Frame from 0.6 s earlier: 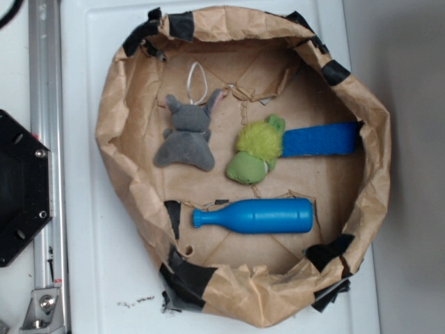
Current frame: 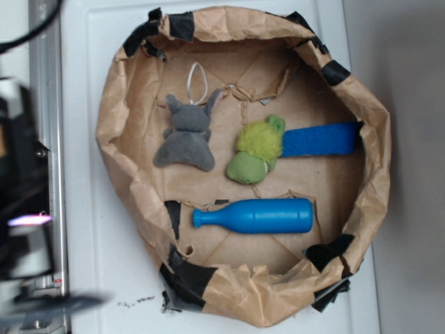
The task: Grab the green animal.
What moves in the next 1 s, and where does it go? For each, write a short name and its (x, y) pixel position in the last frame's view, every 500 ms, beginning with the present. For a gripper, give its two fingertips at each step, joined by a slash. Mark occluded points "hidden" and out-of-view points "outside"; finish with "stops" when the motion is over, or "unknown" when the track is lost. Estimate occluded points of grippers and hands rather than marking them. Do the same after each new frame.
blue plastic bottle: (259, 216) (258, 223) (254, 254)
robot's right gripper: outside (181, 93)/(217, 161) (237, 123)/(278, 164)

